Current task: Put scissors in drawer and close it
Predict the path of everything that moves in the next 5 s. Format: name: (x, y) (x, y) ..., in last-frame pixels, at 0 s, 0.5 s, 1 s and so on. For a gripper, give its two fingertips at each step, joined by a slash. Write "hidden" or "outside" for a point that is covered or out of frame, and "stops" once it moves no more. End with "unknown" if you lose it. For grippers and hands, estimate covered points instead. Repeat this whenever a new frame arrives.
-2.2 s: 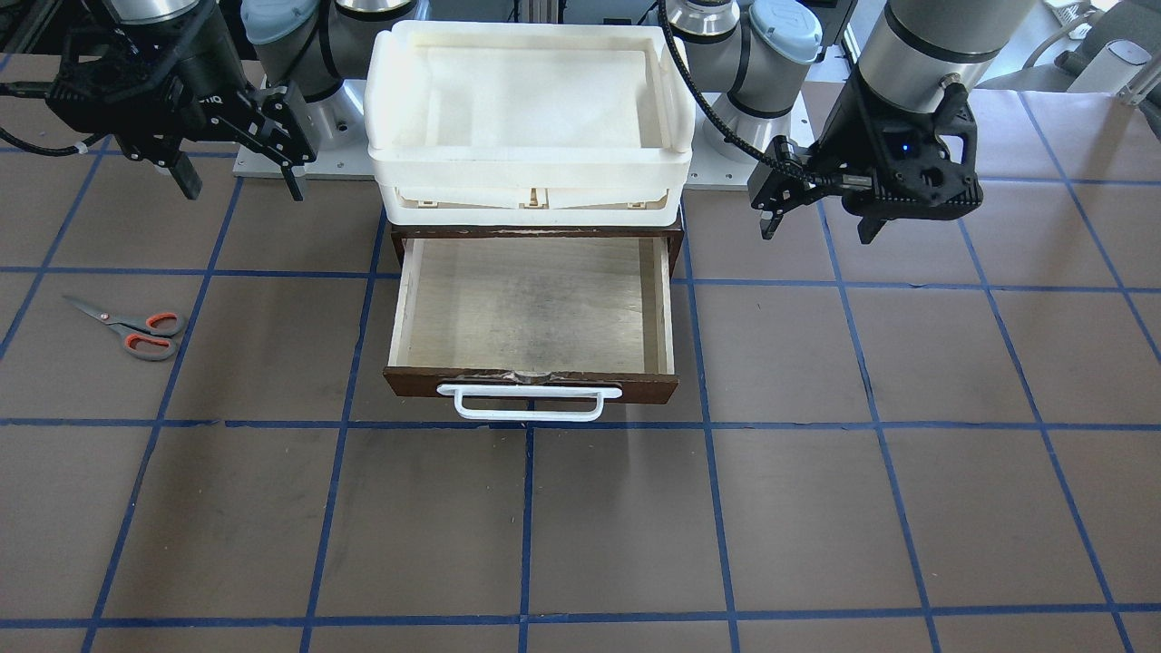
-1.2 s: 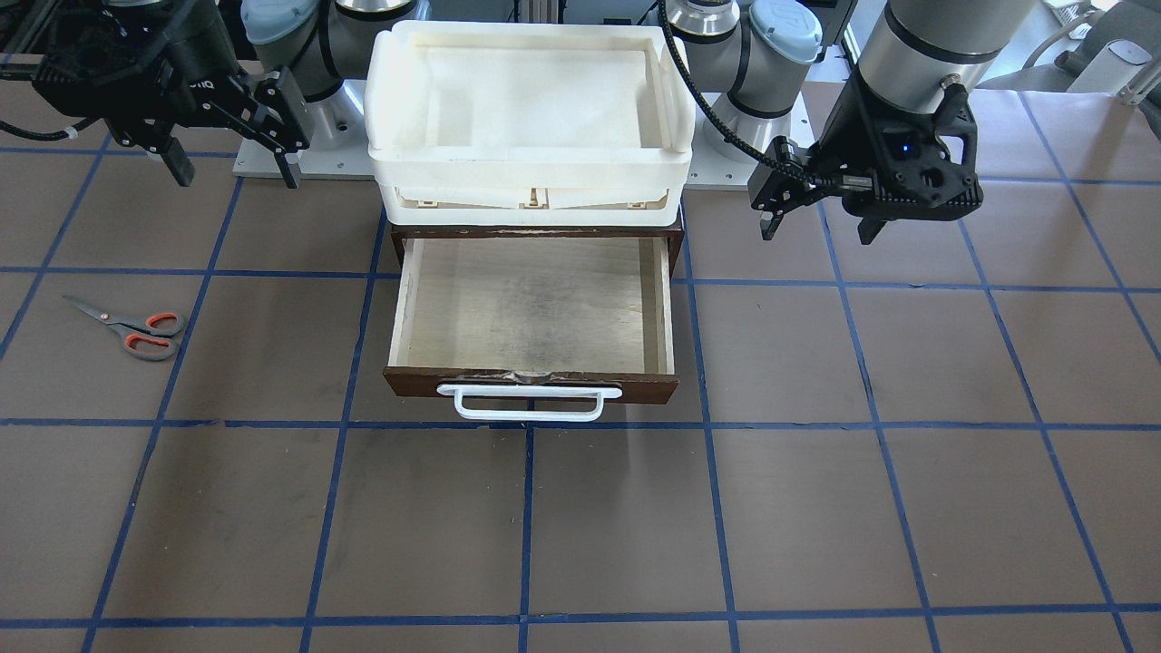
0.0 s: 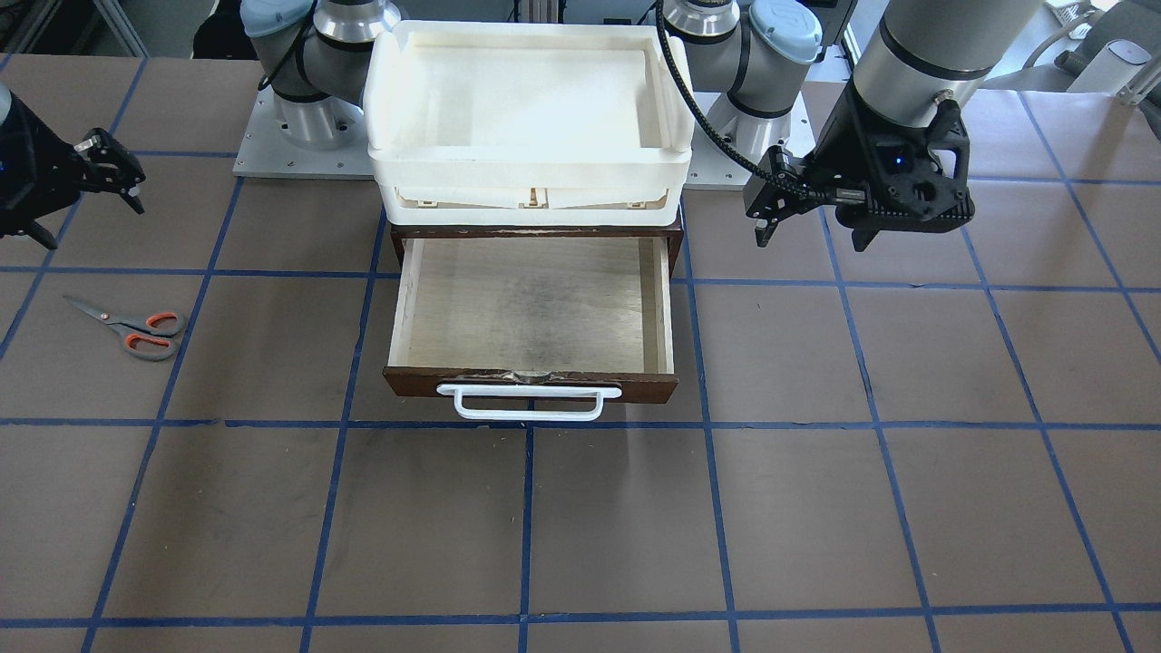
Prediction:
scissors with orange and grey handles: (131, 328) (131, 328) (131, 328) (132, 327) (134, 324) (136, 322) (118, 317) (105, 307) (159, 290) (321, 274) (410, 287)
robot's right gripper: (137, 190)/(60, 226) (137, 228)/(85, 276) (145, 253)/(110, 301) (147, 260)/(122, 305) (141, 268)/(121, 302) (134, 276)/(124, 296) (125, 280)/(115, 298) (95, 275)/(85, 296) (128, 262)/(120, 286) (306, 245)/(299, 269) (461, 255)/(454, 277)

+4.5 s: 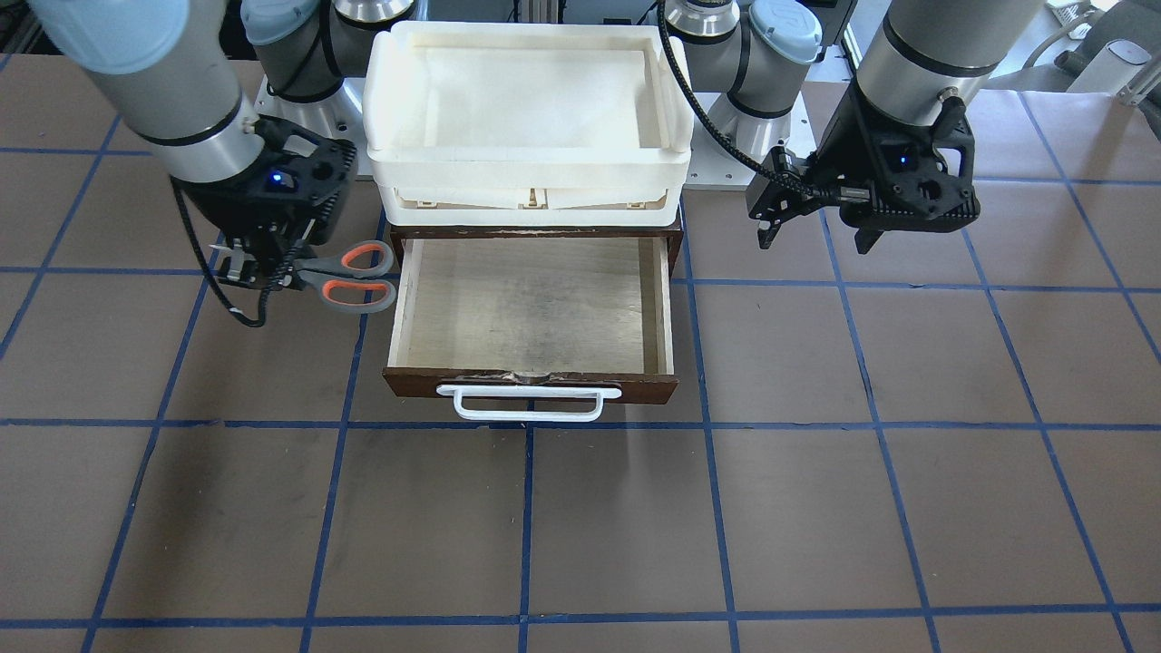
scissors with orange and grey handles: (326, 274) (413, 287) (500, 300) (564, 313) (562, 323) stops
robot's left gripper: (859, 235)/(769, 233) (862, 227)/(772, 225) (866, 228)/(776, 226) (864, 237)/(774, 235) (858, 239)/(768, 236) (848, 234)/(757, 231) (800, 276)/(709, 269) (714, 355)/(627, 352) (646, 423)/(564, 422) (621, 442)/(545, 442) (617, 438)/(544, 438)
robot's right gripper: (312, 244)/(305, 268) (466, 256)/(459, 278) (537, 267)/(534, 288) (545, 260)/(543, 280) (547, 246)/(543, 284) (502, 225)/(480, 291) (378, 191)/(312, 249) (336, 155)/(240, 184) (337, 158)/(238, 161) stops

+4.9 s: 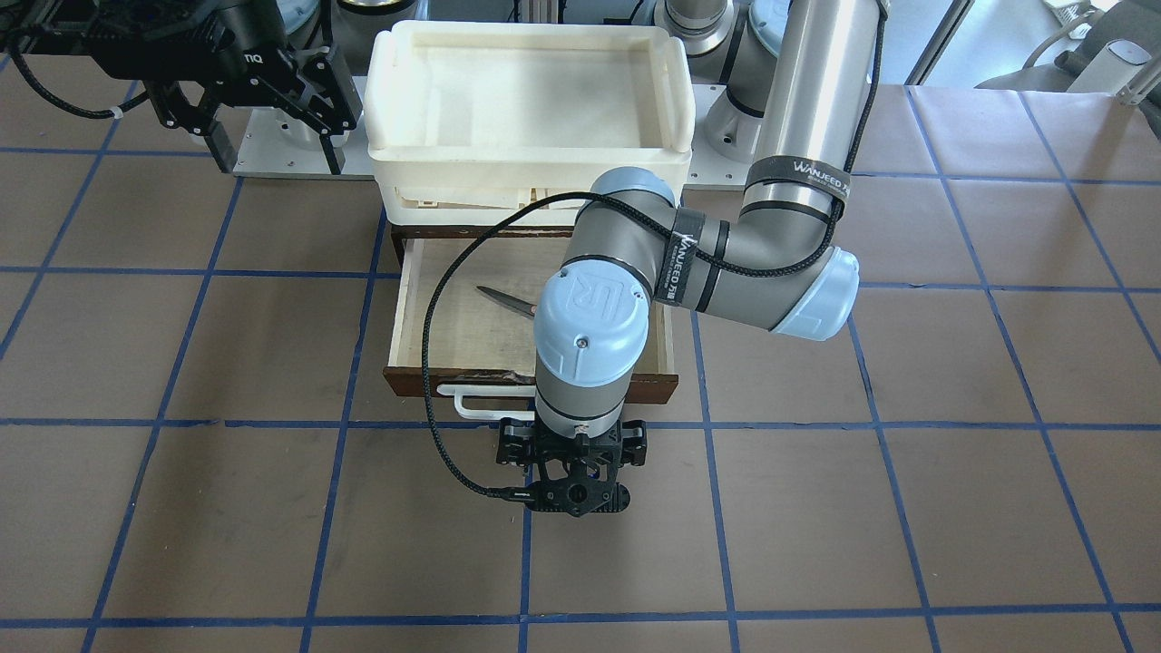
scissors with orange and grey handles: (562, 323) (562, 323) (562, 319) (562, 308) (563, 289) (564, 269) (565, 262) stops
wooden drawer with white handle: (532, 321) (532, 321) (532, 318) (533, 308) (535, 292) (537, 275) (537, 270) (537, 268) stops
robot's left gripper: (617, 440)/(544, 440) (618, 419)/(546, 419) (622, 403)/(551, 403) (622, 383)/(551, 384) (627, 352)/(556, 353) (632, 327)/(561, 329) (637, 296)/(567, 298) (644, 287)/(574, 289) (643, 326)/(571, 329) (632, 336)/(561, 338) (631, 308)/(562, 309)
robot's right gripper: (337, 164)/(238, 165) (337, 163)/(238, 164) (336, 163)/(238, 164) (334, 165)/(235, 164) (331, 165)/(233, 163) (333, 165)/(235, 164) (334, 165)/(236, 164) (308, 167)/(207, 160) (305, 171)/(204, 164) (338, 169)/(242, 168) (344, 165)/(248, 165)

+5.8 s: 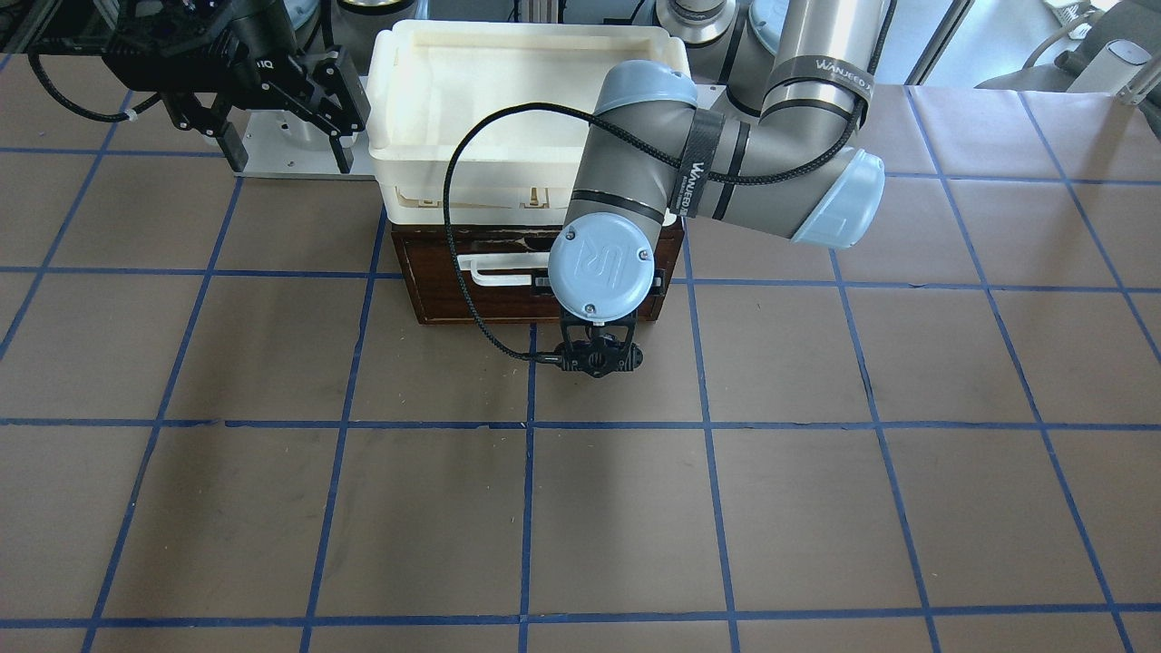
robot's left gripper: (643, 259)/(575, 260) (646, 256)/(577, 257) (674, 272)/(598, 275) (736, 279)/(650, 284) (808, 235)/(714, 235) (829, 207)/(735, 205) (828, 211)/(734, 206) (835, 228)/(743, 224) (837, 231)/(745, 227) stops
robot's right gripper: (344, 159)/(248, 160) (341, 152)/(244, 152) (344, 146)/(248, 148) (344, 141)/(248, 142) (345, 134)/(249, 135) (344, 133)/(247, 133) (344, 129)/(248, 130) (350, 127)/(255, 129) stops

